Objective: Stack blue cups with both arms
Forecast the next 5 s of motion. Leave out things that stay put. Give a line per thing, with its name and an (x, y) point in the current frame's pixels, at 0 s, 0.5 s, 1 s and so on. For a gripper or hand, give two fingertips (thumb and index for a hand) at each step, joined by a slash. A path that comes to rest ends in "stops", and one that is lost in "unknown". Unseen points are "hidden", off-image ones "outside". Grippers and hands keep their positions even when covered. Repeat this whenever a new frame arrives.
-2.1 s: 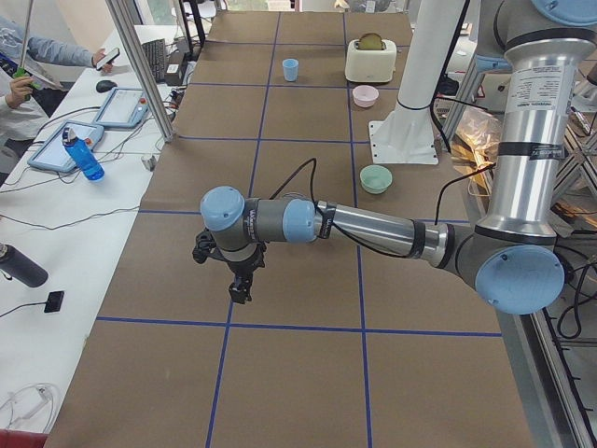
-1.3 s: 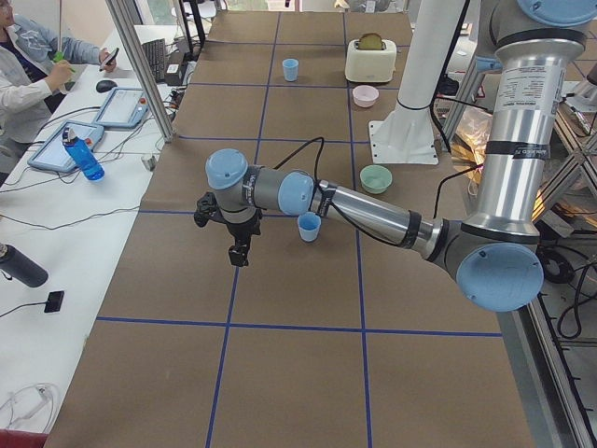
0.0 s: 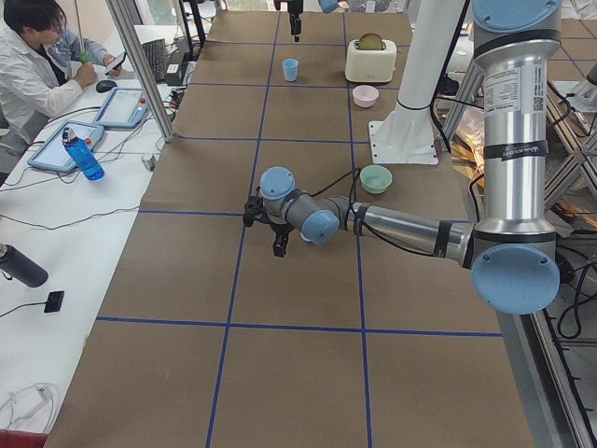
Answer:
light blue cup: (309, 227) (309, 227) (309, 227) (309, 227) (309, 225) (307, 215) (298, 186) (289, 158) (281, 133) (280, 131) (278, 128)
robot's left gripper: (282, 253)/(289, 228) (291, 250)/(297, 225) (296, 246)/(302, 223) (302, 244)/(307, 223) (306, 236)/(307, 232) (306, 224)/(306, 223) (290, 183)/(291, 182) (288, 150)/(288, 150) (279, 136)/(279, 136) (275, 131)/(275, 131) (275, 132)/(275, 132)
robot's right gripper: (296, 43)/(293, 36) (295, 46)/(291, 40) (293, 47)/(290, 41) (293, 47)/(290, 41) (293, 47)/(289, 41) (292, 48)/(288, 42) (288, 51)/(285, 46) (289, 55)/(286, 49) (289, 59)/(286, 54) (289, 63)/(287, 58) (290, 66)/(288, 61)

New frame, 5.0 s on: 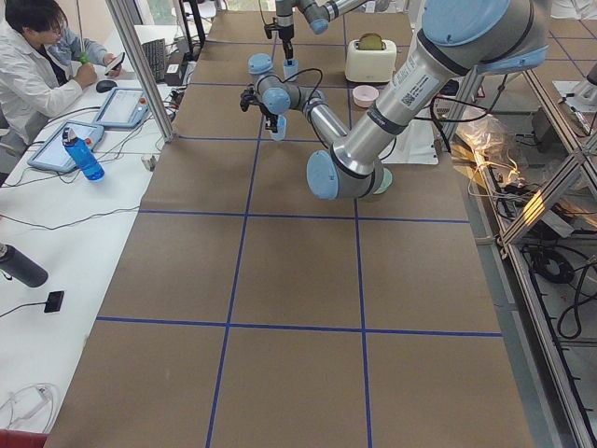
light blue cup: (290, 70) (291, 71) (289, 70) (281, 67) (274, 64) (272, 74) (272, 87) (272, 99) (276, 108) (279, 116) (279, 123)
robot's left gripper: (275, 133)/(276, 132) (277, 135)/(277, 135) (278, 135)/(278, 132) (277, 136)/(279, 128) (270, 141)/(274, 130) (258, 174)/(265, 159) (246, 210)/(257, 193) (235, 237)/(248, 216) (225, 263)/(239, 239) (225, 276)/(239, 250) (225, 277)/(240, 250)
robot's right gripper: (290, 66)/(288, 62) (291, 68)/(290, 65) (290, 67)/(289, 67) (284, 65)/(284, 65) (274, 60)/(274, 60) (268, 62)/(268, 62) (268, 80)/(269, 79) (274, 97)/(274, 96) (279, 106)/(279, 106) (280, 111)/(280, 110) (279, 114)/(279, 113)

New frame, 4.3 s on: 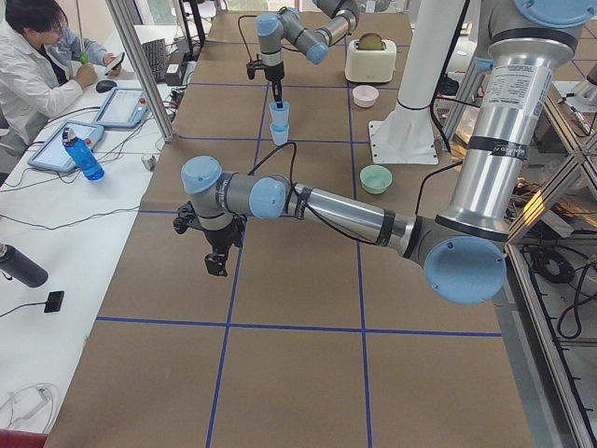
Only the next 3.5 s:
light blue cup: (279, 114) (279, 121) (279, 127) stops
human hand on the right: (115, 59)/(120, 68) (118, 53)/(123, 64) (121, 46)/(125, 59) (120, 46)/(125, 58) (118, 47)/(124, 58) (116, 48)/(123, 58) stops
robot's left gripper: (224, 274)/(239, 248) (225, 277)/(240, 250) (225, 277)/(240, 250) (224, 276)/(238, 249) (223, 276)/(237, 249) (230, 291)/(244, 262) (232, 296)/(245, 266) (237, 301)/(249, 271)
robot's right gripper: (280, 109)/(280, 109) (279, 113)/(279, 113) (280, 115)/(280, 112) (271, 106)/(270, 97) (255, 67)/(257, 58) (271, 29)/(274, 19) (289, 18)/(292, 9) (293, 12)/(296, 3)

